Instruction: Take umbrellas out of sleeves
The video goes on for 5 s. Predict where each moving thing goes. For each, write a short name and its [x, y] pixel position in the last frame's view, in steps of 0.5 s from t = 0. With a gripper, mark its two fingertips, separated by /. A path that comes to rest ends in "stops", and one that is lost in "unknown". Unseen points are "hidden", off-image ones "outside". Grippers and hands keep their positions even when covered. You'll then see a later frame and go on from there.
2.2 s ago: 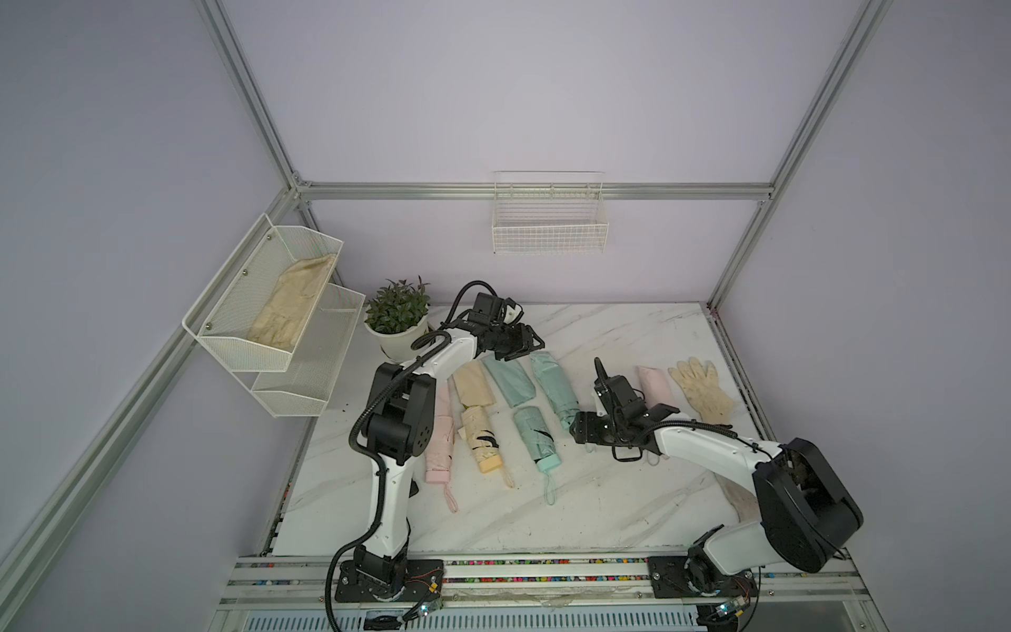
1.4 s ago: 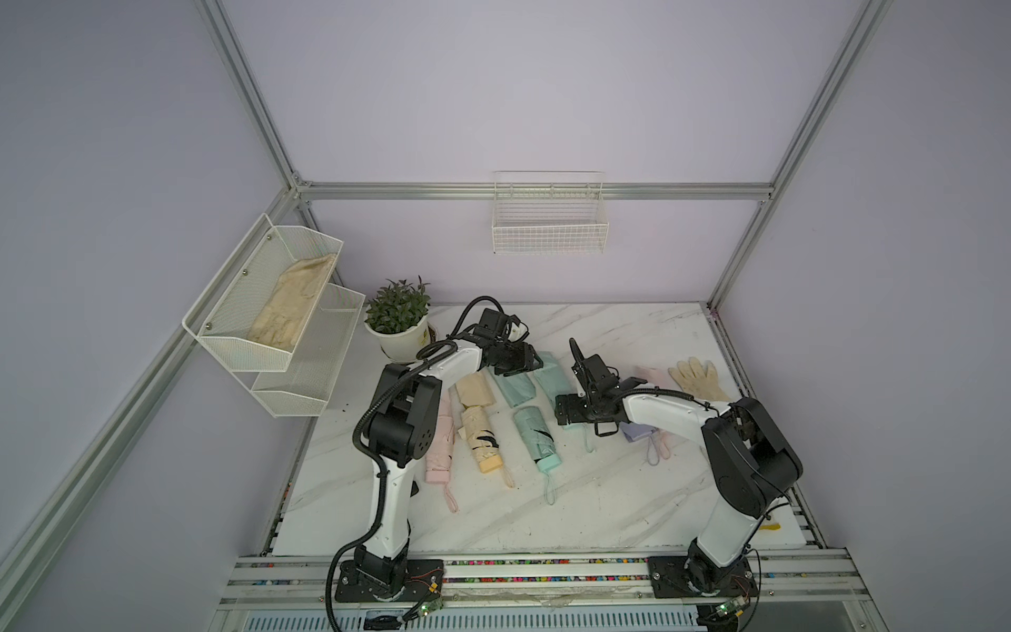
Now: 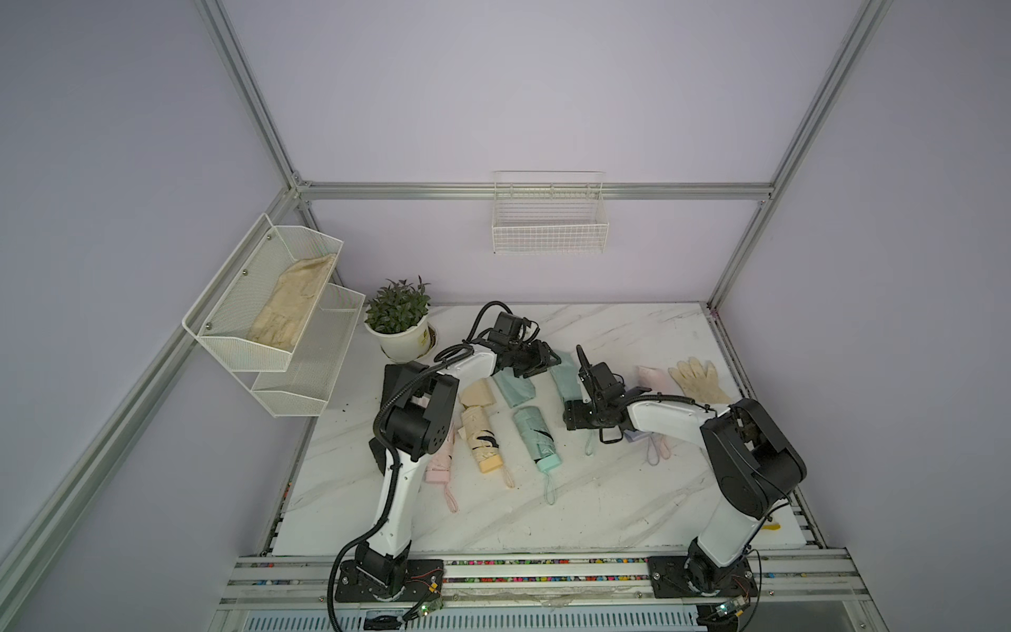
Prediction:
mint green umbrella: [569, 392] [567, 395] [570, 401] [572, 407] stops

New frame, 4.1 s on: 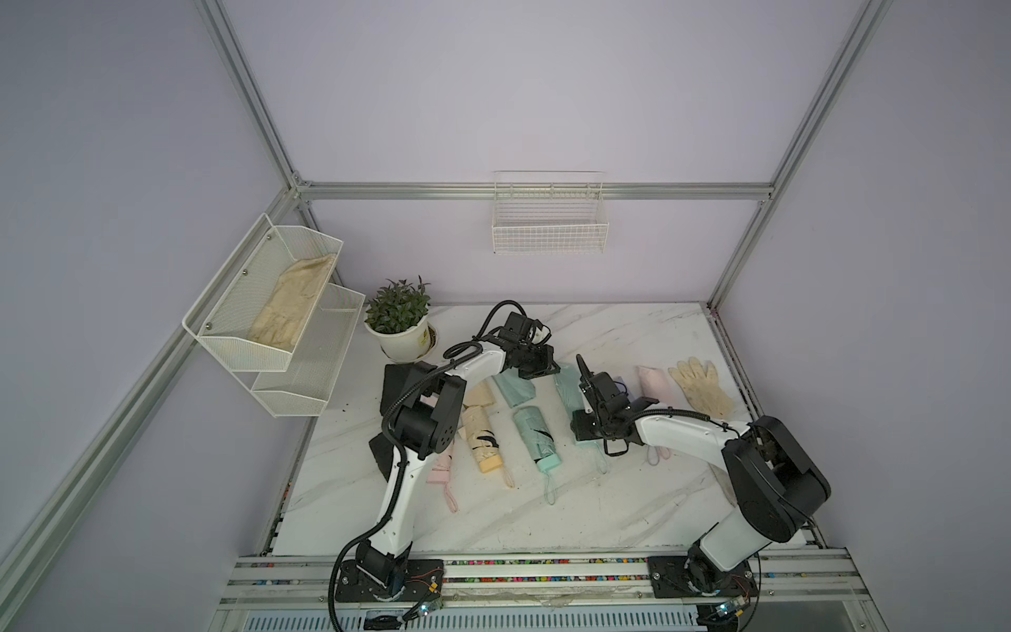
mint green sleeve: [572, 398] [569, 390] [564, 389] [558, 380] [555, 375] [552, 371] [543, 363] stops
robot's left gripper: [558, 369]/[559, 369] [552, 364]/[553, 364] [547, 363]/[548, 362] [543, 358]/[544, 358] [535, 353]/[536, 353] [533, 348]/[533, 348] [523, 342]/[531, 338] [516, 336]/[528, 332] [512, 337]/[523, 333] [511, 337]/[523, 332] [539, 344]/[552, 341]

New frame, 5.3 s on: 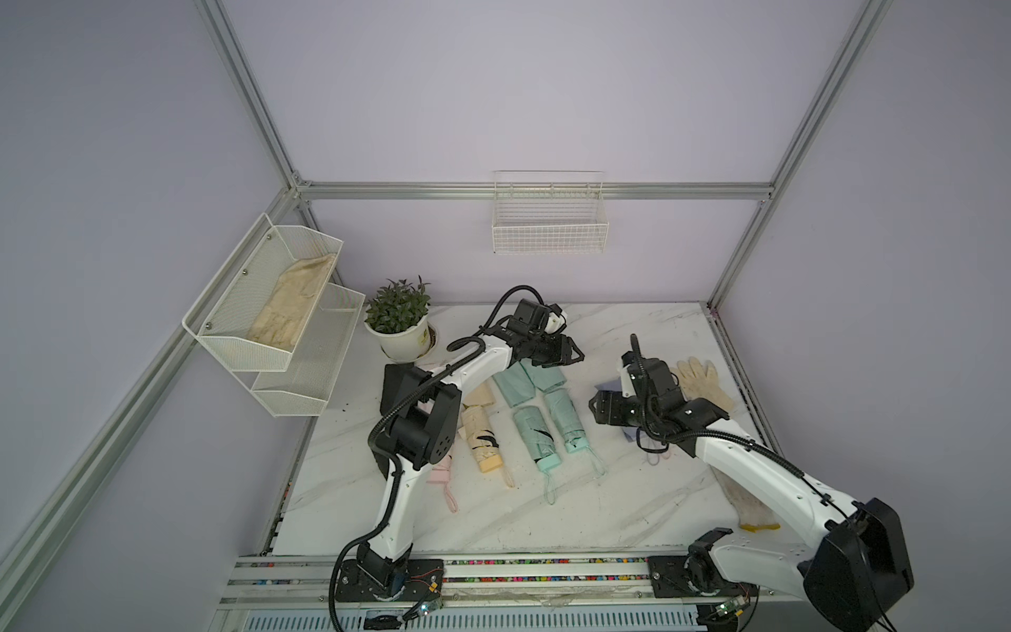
purple sleeve: [624, 409] [624, 409] [624, 409] [624, 408] [626, 406] [599, 382] [582, 376] stops
purple umbrella: [626, 411] [626, 411] [626, 411] [626, 410] [627, 409] [600, 384] [584, 377] stops
robot's left gripper: [570, 359]/[584, 357] [588, 389]/[602, 387] [594, 387]/[607, 383] [601, 385]/[605, 384] [600, 377]/[600, 377] [574, 354]/[575, 354] [565, 344]/[576, 339] [560, 355]/[571, 350] [541, 339]/[553, 335] [534, 352]/[545, 347] [535, 350]/[546, 345]
robot's right gripper: [591, 404]/[618, 407] [626, 410]/[654, 422] [634, 412]/[660, 426] [633, 412]/[659, 426] [632, 412]/[658, 425] [617, 431]/[639, 443] [613, 424]/[634, 434] [607, 414]/[631, 424] [560, 391]/[582, 397] [551, 382]/[571, 390] [551, 352]/[577, 358]

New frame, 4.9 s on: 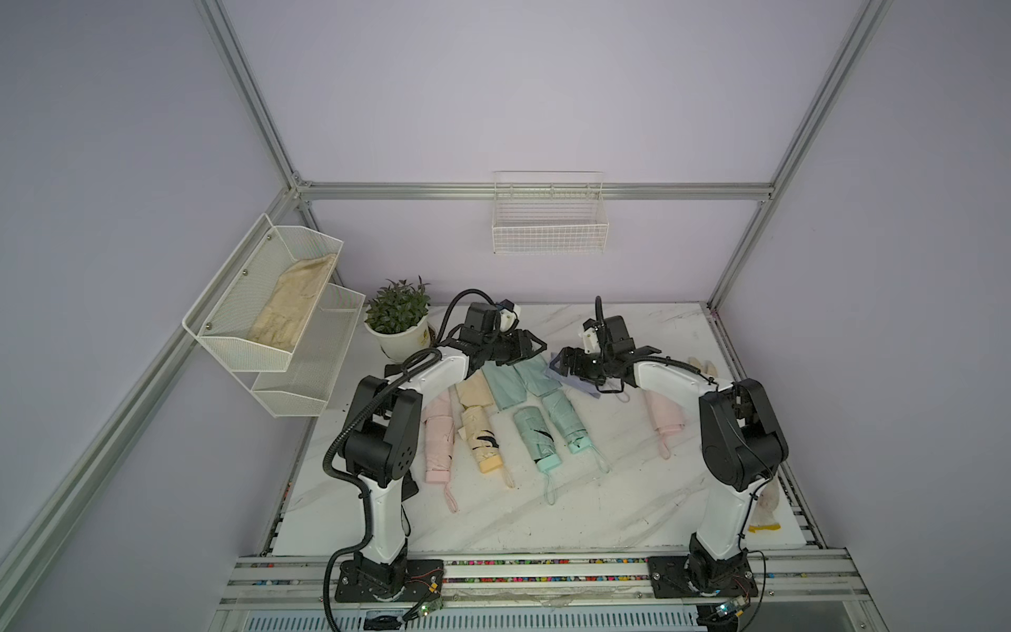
robot's left gripper: [535, 351]/[546, 346] [536, 350]/[547, 345] [536, 352]/[547, 347] [537, 352]/[547, 348] [538, 355]/[548, 351] [556, 359]/[567, 354] [557, 363]/[569, 357] [561, 362]/[573, 356] [570, 360]/[571, 360] stops
robot's right gripper: [551, 365]/[574, 372] [557, 371]/[587, 367] [561, 373]/[589, 363] [566, 377]/[589, 369] [571, 375]/[593, 372] [577, 381]/[607, 386] [595, 387]/[627, 393] [600, 402]/[631, 409] [602, 408]/[631, 416] [607, 420]/[612, 422] [607, 415]/[617, 417]

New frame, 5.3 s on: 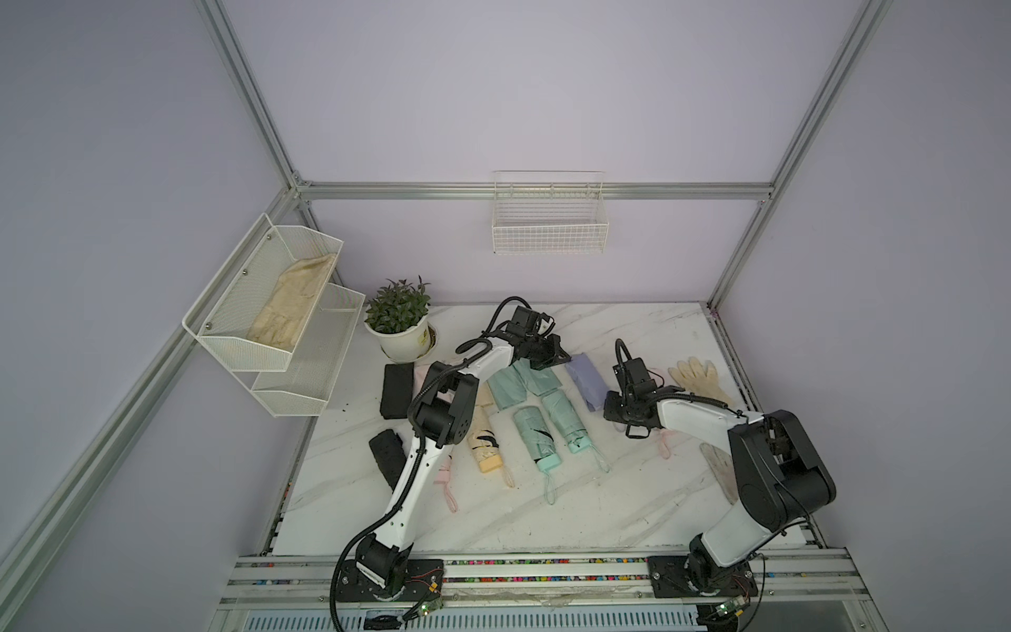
purple sleeve: [588, 382] [589, 382] [584, 378] [579, 374] [579, 372] [578, 368] [575, 362] [572, 360] stops
purple umbrella: [589, 384] [591, 386] [590, 390] [589, 393] [591, 393] [595, 394] [596, 397] [596, 400] stops
robot's left gripper: [571, 359]/[571, 359] [571, 359]/[571, 359] [570, 354]/[570, 353] [561, 344]/[561, 344] [561, 344]/[562, 344] [560, 344]/[561, 343] [553, 338]/[554, 337] [553, 337]/[553, 336] [551, 330]/[552, 330] stops
robot's right gripper: [608, 409]/[621, 412] [611, 410]/[616, 411] [611, 417]/[612, 417] [608, 420]/[609, 420] [613, 416]/[613, 416] [617, 415]/[618, 415] [622, 419]/[622, 419] [620, 423]/[621, 424] [614, 431]/[615, 431] [614, 431]/[617, 432] [612, 430]/[624, 432]

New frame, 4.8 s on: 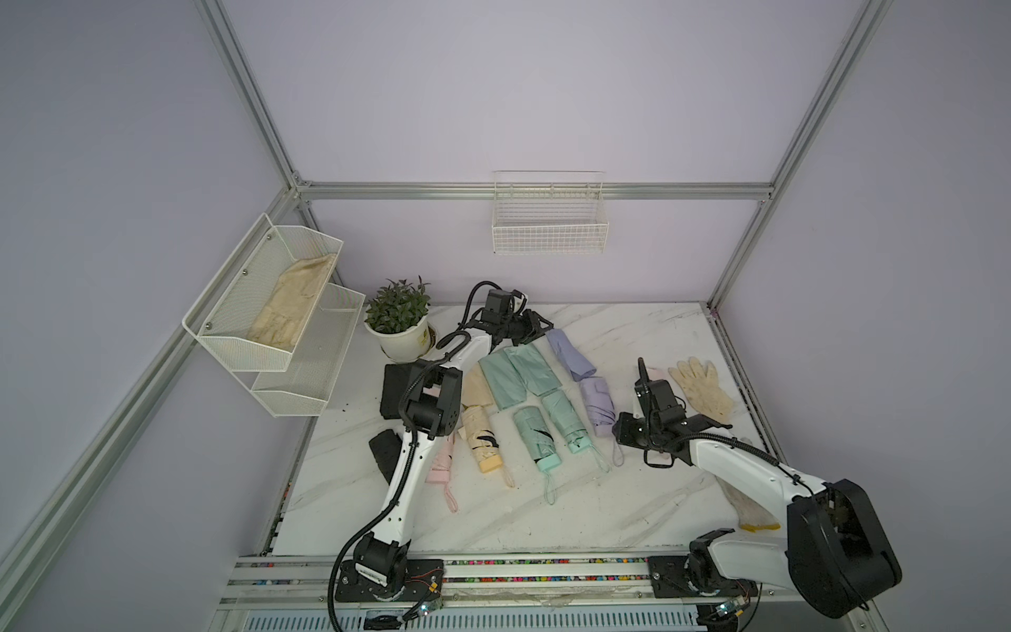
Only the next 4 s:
robot's left gripper: [546, 331]/[553, 325] [537, 332]/[544, 326] [527, 328]/[535, 322] [547, 360]/[555, 356] [549, 359]/[556, 355] [550, 375]/[559, 372] [569, 400]/[580, 399] [585, 427]/[598, 429] [595, 440]/[609, 444]
robot's right gripper: [612, 430]/[622, 433] [611, 424]/[624, 427] [588, 402]/[618, 408] [586, 400]/[610, 401] [582, 404]/[604, 402] [586, 388]/[619, 387] [602, 412]/[634, 412] stops

